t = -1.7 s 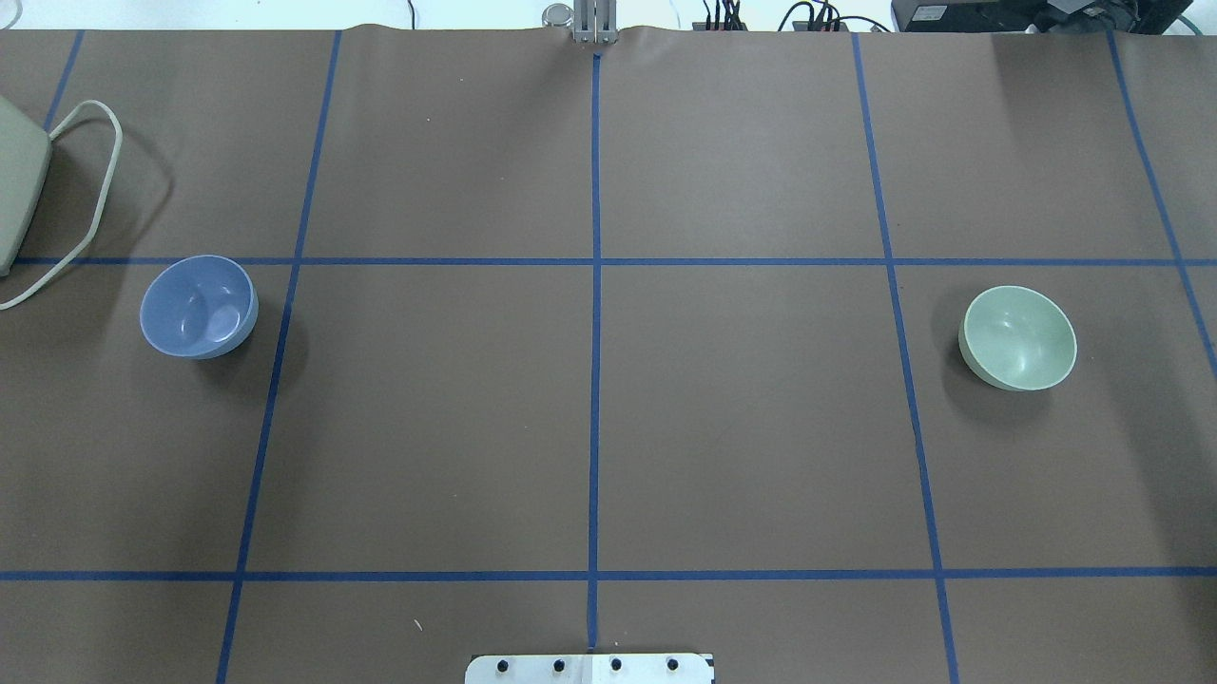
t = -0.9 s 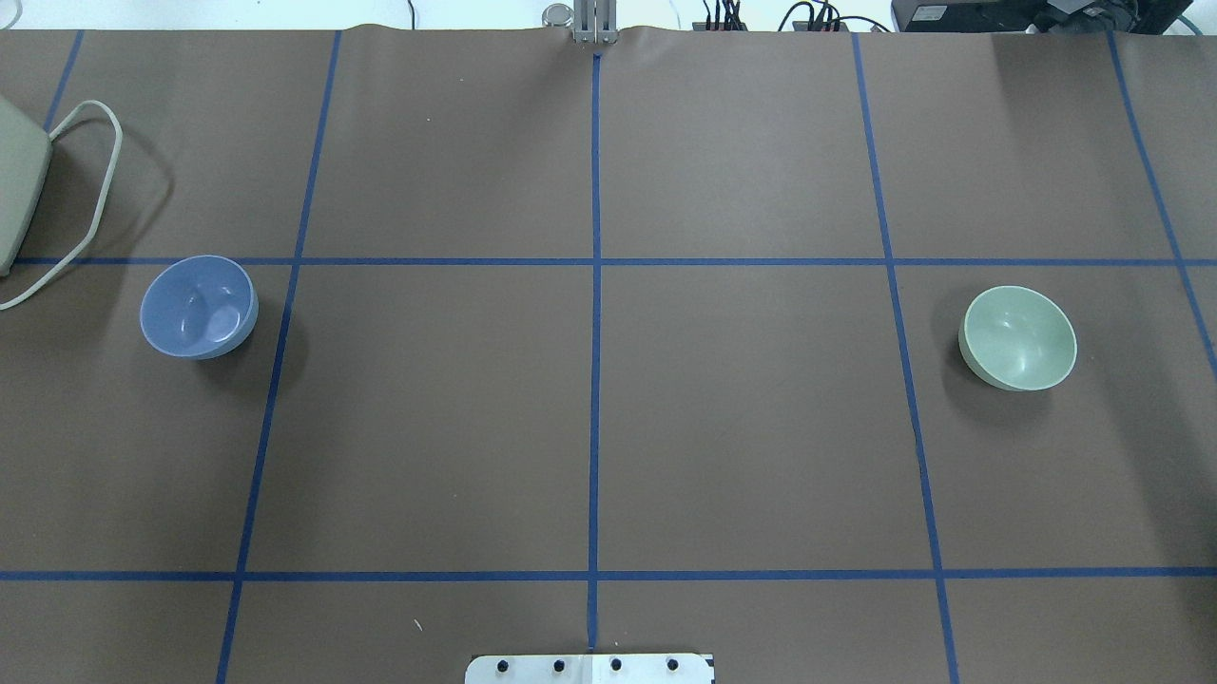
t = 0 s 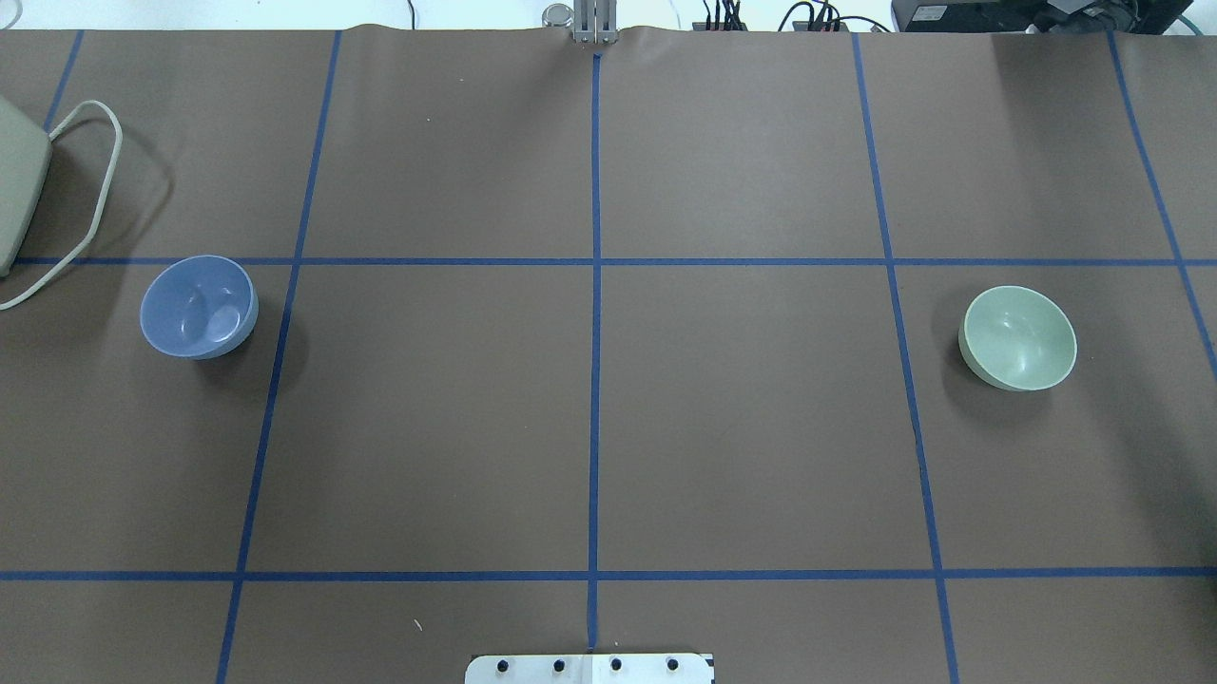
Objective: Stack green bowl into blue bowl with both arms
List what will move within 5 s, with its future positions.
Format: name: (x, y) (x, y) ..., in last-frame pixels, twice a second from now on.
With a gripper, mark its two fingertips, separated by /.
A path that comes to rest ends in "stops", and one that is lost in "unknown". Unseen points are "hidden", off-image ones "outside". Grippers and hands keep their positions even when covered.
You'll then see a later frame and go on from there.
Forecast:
blue bowl: (200, 308) (200, 308) (200, 308) (200, 308) (203, 304) (220, 293) (289, 280) (437, 277) (564, 335) (598, 350) (600, 358)
robot's left gripper: outside outside (47, 255)/(115, 270) (116, 272)/(170, 283) (151, 278)/(169, 282) (165, 278)/(167, 278) (215, 257)/(217, 257) (396, 272)/(398, 272) (516, 334)/(519, 334) (542, 346)/(545, 345) (543, 351)/(547, 351)
robot's right gripper: outside (1177, 184)/outside (1115, 204)/(1188, 195) (1114, 211)/(1187, 201) (1111, 213)/(1184, 202) stops

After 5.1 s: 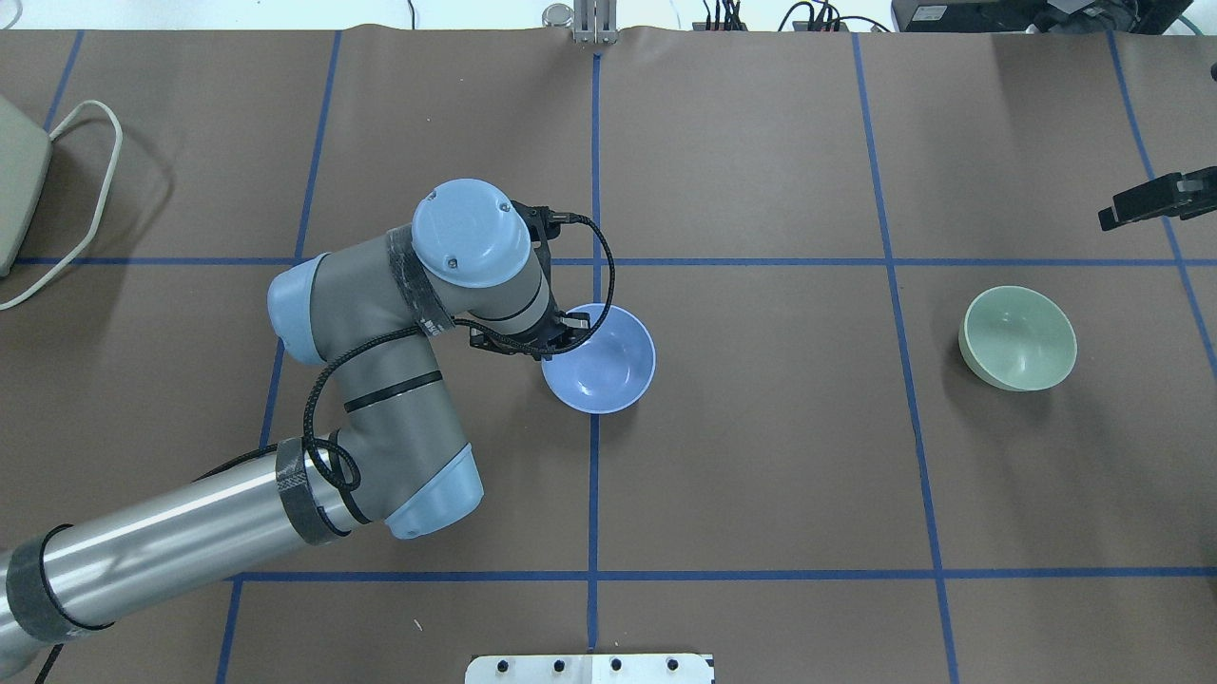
green bowl: (1017, 338) (1017, 338) (1017, 338) (1017, 338) (1017, 338) (1017, 338) (1017, 338) (1017, 341) (1006, 338) (934, 268) (785, 247)
robot's left gripper: (542, 351)/(547, 351) (524, 344)/(565, 342) (380, 276)/(458, 279) (38, 168)/(119, 193) outside outside outside outside outside outside outside
robot's right gripper: (1105, 220)/(1178, 210) (1105, 220)/(1177, 209) (1108, 224)/(1180, 214) (1114, 239)/(1185, 230) (1096, 257)/(1164, 246) (1079, 303)/(1145, 288) (1053, 335)/(1107, 318) (1050, 338)/(1083, 327) (1053, 326)/(1055, 325) (987, 261)/(990, 261) (828, 243)/(831, 243)

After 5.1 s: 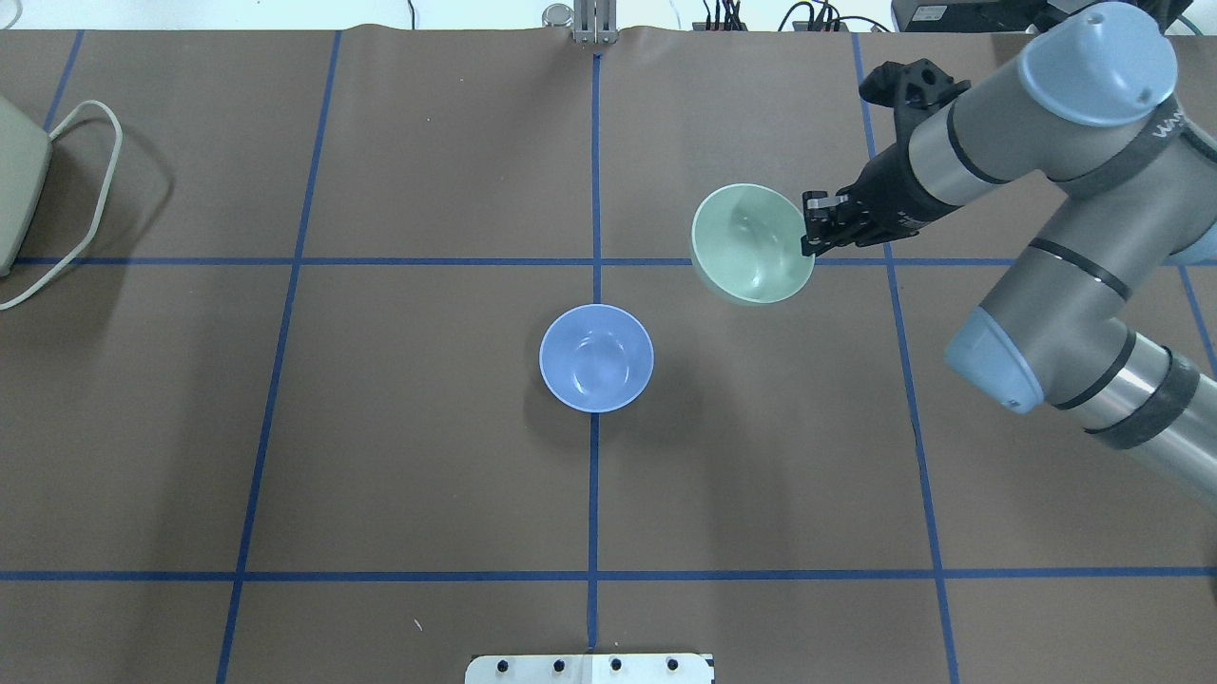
green bowl: (753, 245) (684, 286) (615, 327) (590, 349) stops
robot's right gripper: (804, 249)/(807, 250) (726, 299)/(729, 299) (649, 339)/(653, 339) (646, 354)/(649, 354) (650, 354)/(653, 354) (650, 355)/(653, 355) (644, 355)/(647, 355) (644, 324)/(684, 328) (761, 221)/(833, 223) (1042, 202)/(1113, 191) outside

